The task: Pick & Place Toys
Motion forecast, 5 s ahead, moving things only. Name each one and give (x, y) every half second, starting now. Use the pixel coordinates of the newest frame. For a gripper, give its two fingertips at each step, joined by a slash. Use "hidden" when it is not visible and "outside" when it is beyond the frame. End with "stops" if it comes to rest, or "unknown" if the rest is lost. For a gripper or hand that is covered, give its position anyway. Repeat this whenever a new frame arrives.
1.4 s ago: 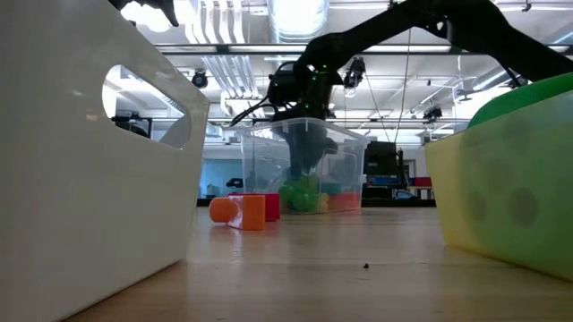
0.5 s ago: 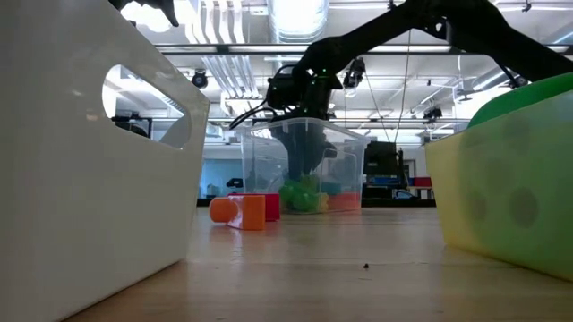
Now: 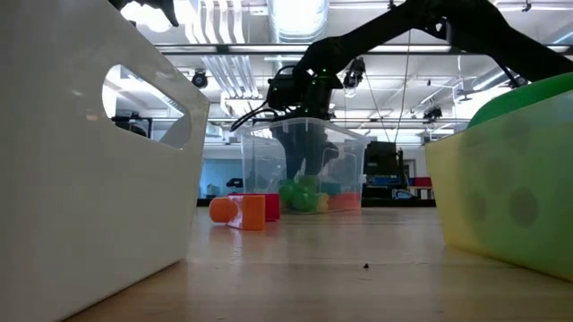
orange toy block: (238, 212) (238, 212) (238, 212) (238, 212) (238, 212) (237, 212) (234, 213) (229, 213) (227, 213) (225, 212) (227, 168)
robot's left gripper: (147, 53)/(174, 25) (143, 56)/(171, 30) (181, 64)/(209, 36) (199, 119)/(240, 100) (212, 172)/(264, 156) (218, 210)/(273, 199) (209, 217)/(262, 207) (208, 218)/(258, 209) (204, 219)/(253, 211) (205, 218)/(250, 212) (210, 185)/(253, 172)
robot's right gripper: (291, 179)/(306, 185) (297, 143)/(314, 153) (317, 68)/(332, 89) (368, 40)/(386, 62) (389, 23)/(407, 51) (391, 27)/(406, 53) (394, 37)/(408, 62) (392, 38)/(406, 63) (392, 38)/(406, 63) (392, 38)/(406, 63) (391, 28)/(401, 58)

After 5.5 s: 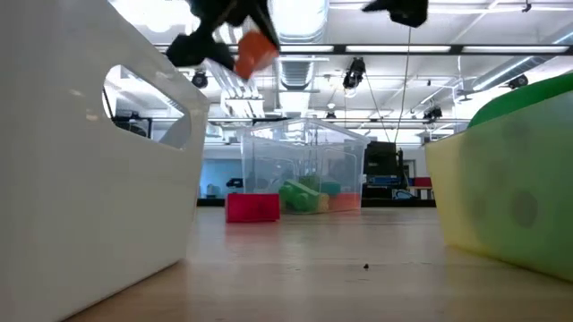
orange toy block: (255, 54) hidden hidden hidden hidden hidden hidden hidden (315, 0) (318, 18) (309, 54)
robot's left gripper: (247, 79)/(276, 51) outside outside outside outside outside outside outside (195, 20)/outside (150, 56)/(176, 30) (150, 56)/(175, 29)
robot's right gripper: outside/(366, 14) outside outside outside outside outside outside outside outside (305, 19)/(310, 33) (305, 65)/(312, 73)

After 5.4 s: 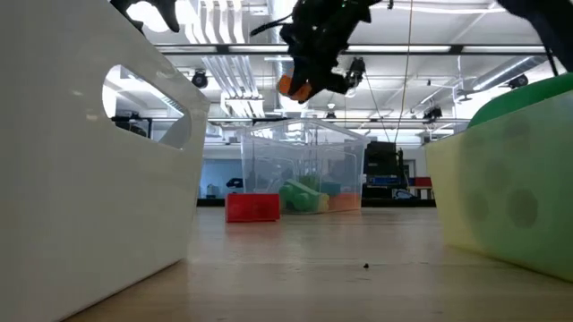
orange toy block: (295, 88) (295, 124) (300, 152) (300, 161) (301, 171) (300, 176) (300, 177) (300, 180) stops
robot's left gripper: (150, 56)/(174, 29) (128, 87)/(156, 66) (170, 68)/(194, 34) (182, 60)/(204, 23) (182, 60)/(204, 23) (182, 60)/(204, 23) (182, 60)/(204, 23) (181, 61)/(202, 24) (129, 76)/(146, 44) (73, 80)/(86, 43) (44, 77)/(52, 37)
robot's right gripper: (293, 94)/(300, 101) (294, 130)/(300, 135) (302, 160)/(308, 163) (308, 179)/(314, 181) (306, 180)/(316, 184) (302, 179)/(321, 186) (300, 164)/(321, 173) (305, 83)/(319, 104) (293, 36)/(288, 63) (261, 85)/(254, 103) (265, 165)/(250, 166)

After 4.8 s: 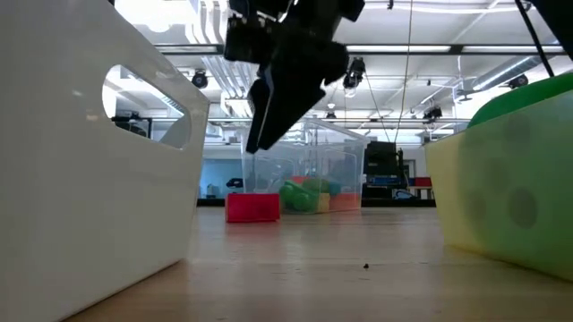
large red toy block: (252, 207) (253, 208) (254, 209) (255, 209) (270, 138) (284, 66) (298, 49) (305, 85) (305, 104) (301, 111) (301, 128)
robot's left gripper: (51, 79)/(62, 40) (40, 76)/(47, 34) (42, 73)/(50, 29) (44, 72)/(52, 27) (44, 71)/(52, 26) (63, 65)/(73, 18) (96, 65)/(110, 15) (89, 65)/(104, 14) stops
robot's right gripper: (263, 141)/(251, 147) (260, 181)/(241, 175) (269, 217)/(248, 212) (269, 226)/(257, 223) (271, 213)/(266, 213) (279, 78)/(276, 91) (301, 56)/(308, 65) (303, 89)/(312, 98) (308, 100)/(316, 108) (306, 105)/(314, 110) (308, 134)/(316, 139)

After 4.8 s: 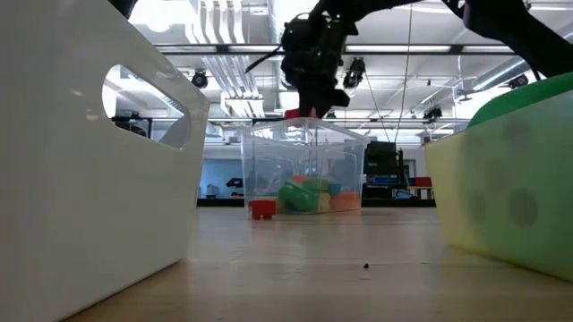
large red toy block: (301, 119) (301, 142) (301, 161) (302, 166) (299, 173) (290, 181) (282, 183) stops
robot's left gripper: (85, 64)/(102, 13) (85, 64)/(102, 13) (85, 64)/(102, 13) (85, 64)/(102, 12) (85, 64)/(102, 12) (84, 64)/(101, 12) (95, 64)/(114, 13) (215, 117)/(237, 91) (256, 178)/(271, 174) (264, 200)/(272, 206) (262, 202)/(272, 209)
robot's right gripper: (302, 120)/(310, 125) (305, 152)/(313, 156) (303, 168)/(311, 171) (304, 175)/(312, 177) (305, 174)/(312, 177) (297, 170)/(317, 177) (296, 165)/(316, 172) (319, 92)/(335, 109) (359, 22)/(372, 50) (381, 29)/(395, 61) (382, 27)/(396, 61)

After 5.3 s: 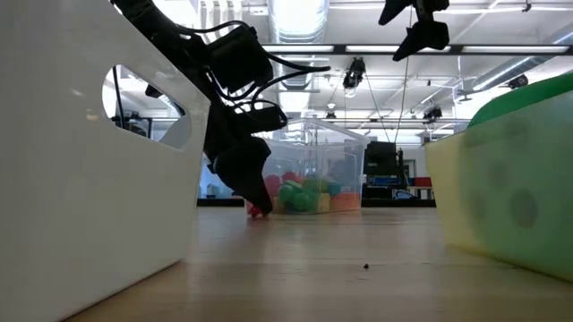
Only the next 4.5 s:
large red toy block: (282, 183) (282, 183) (282, 183) (282, 183) (282, 183) (282, 183) (281, 183) (269, 183) stops
small red toy block: (259, 207) (265, 151) (271, 96) (280, 72) (292, 96) (298, 130) (293, 137) (271, 142) (290, 136) (287, 148)
light green toy block: (315, 186) (315, 186) (315, 186) (315, 186) (315, 186) (315, 186) (314, 186) (301, 184) (294, 183) (293, 183)
robot's left gripper: (263, 203)/(270, 208) (261, 208)/(264, 210) (267, 151)/(270, 145) (287, 47)/(292, 36) (293, 94)/(298, 87) (297, 127)/(303, 123) (295, 137)/(300, 133) (271, 140)/(276, 135) (292, 124)/(297, 119) (291, 143)/(297, 138)
robot's right gripper: (380, 26)/(394, 60) (378, 21)/(392, 57) (375, 19)/(388, 55) (372, 16)/(385, 53) (371, 16)/(384, 53) (371, 16)/(385, 53) (372, 24)/(388, 61) stops

